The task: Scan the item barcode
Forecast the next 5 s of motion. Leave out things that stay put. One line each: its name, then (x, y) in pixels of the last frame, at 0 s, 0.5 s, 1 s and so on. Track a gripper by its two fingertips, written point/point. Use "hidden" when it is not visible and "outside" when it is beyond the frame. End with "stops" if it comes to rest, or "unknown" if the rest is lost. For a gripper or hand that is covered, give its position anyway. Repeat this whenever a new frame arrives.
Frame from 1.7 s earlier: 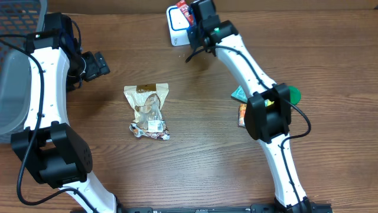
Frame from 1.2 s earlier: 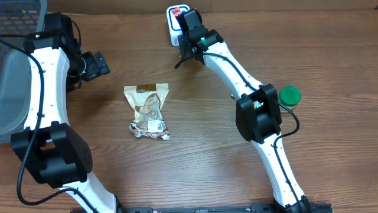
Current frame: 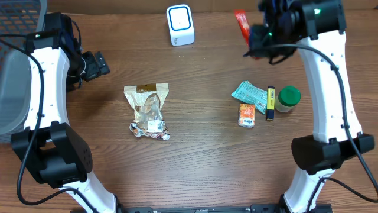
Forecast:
red stick packet: (246, 33) (251, 73) (260, 106) (263, 111) stops
beige and clear snack pouch: (148, 111) (148, 111) (148, 111) (148, 111) (148, 111) (148, 111) (152, 111) (172, 118) stops
robot's right gripper: (254, 51)/(254, 51) (257, 94)/(257, 94) (258, 107)/(267, 107) (238, 99)/(254, 101) (163, 100)/(190, 97) (137, 88)/(162, 77) (158, 103)/(182, 95) (175, 112)/(202, 109) (172, 107)/(200, 102) stops

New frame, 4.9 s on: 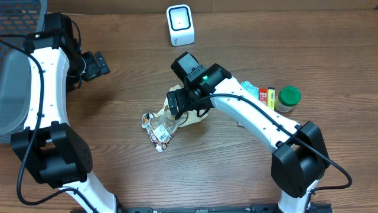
robot's left gripper: (77, 87)/(105, 74) (77, 87)/(105, 74) (77, 87)/(105, 74) (77, 87)/(105, 74) (84, 89)/(110, 74) (119, 102)/(130, 97) (141, 119)/(151, 116) (145, 127)/(152, 125) (142, 132)/(153, 129) (146, 121)/(156, 119) (146, 145)/(164, 142)

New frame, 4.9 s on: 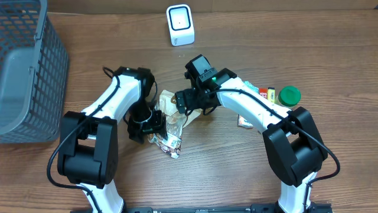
beige and clear snack pouch: (173, 122) (171, 118) (168, 113) (173, 111) (180, 112) (184, 114) (182, 114) (178, 115) (176, 114) (175, 113) (175, 111)
robot's left gripper: (145, 143)/(163, 140) (147, 130)/(164, 128) (141, 129)/(160, 127) (141, 130)/(160, 128) (140, 126)/(160, 124) (140, 123)/(161, 122) (139, 123)/(161, 122) (139, 123)/(160, 122) stops
robot's right gripper: (178, 107)/(202, 102) (178, 108)/(203, 103) (165, 88)/(188, 79) (175, 100)/(191, 95) (184, 119)/(202, 116) (183, 108)/(205, 103) (182, 114)/(202, 110) (179, 118)/(192, 116) (178, 115)/(190, 114) (180, 116)/(188, 116) (178, 108)/(191, 107)

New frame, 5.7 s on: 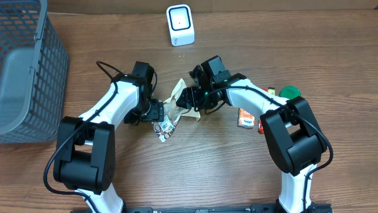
beige and clear snack pouch: (175, 110) (172, 109) (168, 110) (167, 111) (167, 112) (167, 112) (167, 112) (168, 103) (169, 97) hidden hidden
robot's left gripper: (136, 122)/(158, 121) (135, 122)/(157, 121) (126, 119)/(152, 117) (88, 85)/(116, 78) (73, 88)/(102, 79) stops
robot's right gripper: (178, 105)/(191, 104) (174, 108)/(181, 108) (174, 109)/(179, 109) (174, 111)/(178, 111) (174, 111)/(178, 111) (174, 111)/(178, 112) (174, 111)/(178, 111) (175, 112)/(179, 112) (186, 81)/(191, 79) (205, 14)/(212, 9) (190, 0)/outside

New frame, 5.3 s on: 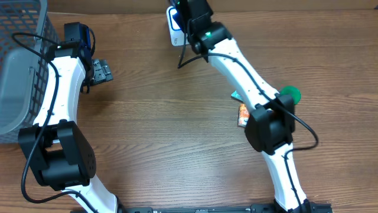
beige and clear snack pouch: hidden hidden hidden hidden hidden (204, 76) (204, 92) (203, 109) (203, 118) stops
robot's right gripper: (187, 3)/outside outside (171, 16)/(175, 12) (166, 28)/(170, 24) (175, 29)/(180, 26) (211, 73)/(216, 70) (220, 102)/(228, 99) (214, 108)/(238, 100) (206, 90)/(229, 81) (203, 81)/(226, 72) (203, 81)/(226, 72)

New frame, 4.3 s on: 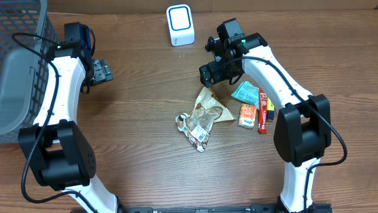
robot's left gripper: (73, 88)/(102, 79) (73, 88)/(102, 79) (73, 88)/(102, 79) (67, 82)/(97, 72) (33, 72)/(70, 54) (24, 76)/(64, 56) (53, 127)/(87, 110) (64, 151)/(96, 135) (56, 140)/(89, 122) (60, 130)/(93, 116) (45, 125)/(80, 112)

